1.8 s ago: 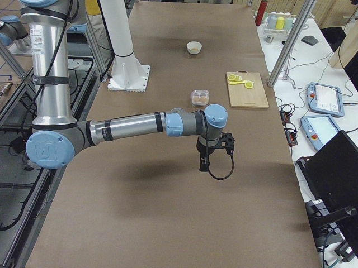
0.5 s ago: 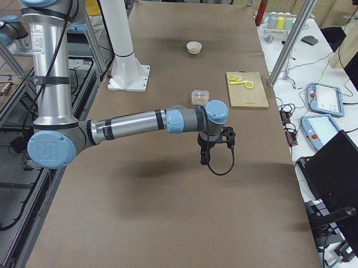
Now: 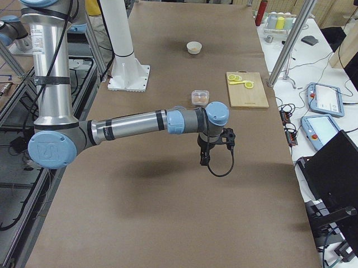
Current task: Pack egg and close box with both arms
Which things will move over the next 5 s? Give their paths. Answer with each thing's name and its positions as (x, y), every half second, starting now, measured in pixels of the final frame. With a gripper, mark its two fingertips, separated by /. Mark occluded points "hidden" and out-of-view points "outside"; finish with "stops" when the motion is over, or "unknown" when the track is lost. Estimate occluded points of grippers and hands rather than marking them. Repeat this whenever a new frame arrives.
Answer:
robot's left gripper: (208, 4)/(207, 6) (210, 12)/(208, 14) (207, 25)/(205, 27) (204, 36)/(202, 39) (203, 40)/(201, 43) (198, 43)/(197, 47) (195, 45)/(193, 49) (193, 47)/(192, 51) stops
robot's right gripper: (202, 146)/(202, 164) (201, 147)/(202, 164) (201, 147)/(202, 164) (201, 147)/(202, 165) (201, 148)/(201, 165) (200, 149)/(201, 166) (200, 150)/(201, 167) (200, 150)/(200, 168) stops

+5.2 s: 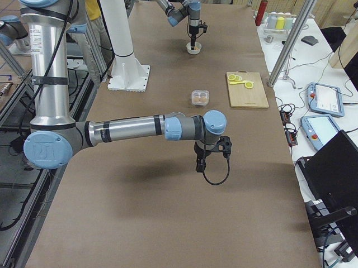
brown egg: (194, 49) (194, 49) (195, 50) (195, 50) (195, 49) (195, 46) (196, 42) (197, 45) (198, 52) (200, 59) (199, 70)
robot's left gripper: (194, 49)/(193, 53) (195, 50)/(194, 54) (196, 51)/(195, 55) (195, 52)/(195, 54) (195, 52)/(194, 54) (192, 50)/(191, 52) (193, 45)/(192, 46) (198, 45)/(197, 46) (200, 53)/(200, 54) (199, 63)/(199, 64) (198, 72)/(197, 73)

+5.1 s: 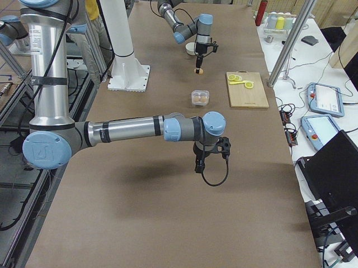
brown egg: (199, 71) (196, 77) (193, 84) (192, 88) (194, 89) (196, 89) (200, 88) (201, 89) (200, 90) (201, 92) (202, 94)
robot's left gripper: (198, 73)/(198, 74) (198, 81)/(196, 83) (194, 87)/(192, 89) (191, 90)/(189, 92) (191, 92)/(189, 95) (194, 92)/(193, 94) (200, 90)/(198, 93) (200, 91)/(199, 94) (200, 92)/(199, 94) (200, 91)/(199, 94) (201, 88)/(198, 92)

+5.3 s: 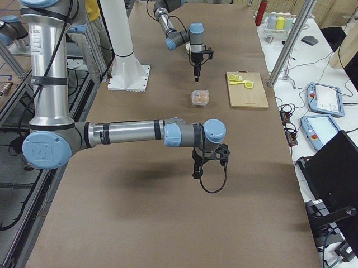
robot's left gripper: (199, 81)/(197, 85) (202, 63)/(200, 67) (206, 41)/(203, 45) (204, 26)/(200, 30) (203, 16)/(198, 21) (201, 14)/(197, 19) (199, 14)/(195, 19) stops
robot's right gripper: (196, 158)/(195, 176) (196, 158)/(195, 176) (197, 151)/(196, 169) (198, 140)/(198, 151) (198, 122)/(198, 124) (199, 107)/(199, 107) (202, 103)/(202, 103) (206, 100)/(206, 101) (209, 100)/(209, 100) (208, 98)/(208, 99) (209, 90)/(209, 90)

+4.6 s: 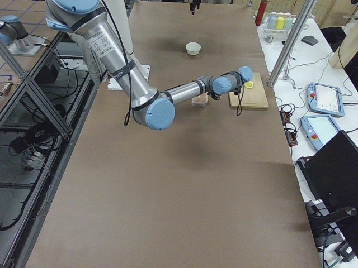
robot's left gripper: (198, 13)/(193, 17) (198, 13)/(193, 17) (198, 12)/(193, 17) (197, 12)/(192, 16) (197, 12)/(192, 16) (196, 11)/(191, 15) (194, 11)/(191, 15) (196, 9)/(193, 13) (202, 7)/(200, 10) (205, 4)/(204, 7) (205, 3)/(204, 7)
robot's right gripper: (208, 96)/(208, 96) (210, 88)/(210, 88) (217, 93)/(217, 94) (222, 103)/(222, 112) (223, 121)/(223, 137) (217, 150)/(218, 167) (213, 169)/(214, 187) (214, 176)/(214, 195) (215, 179)/(214, 199) stops

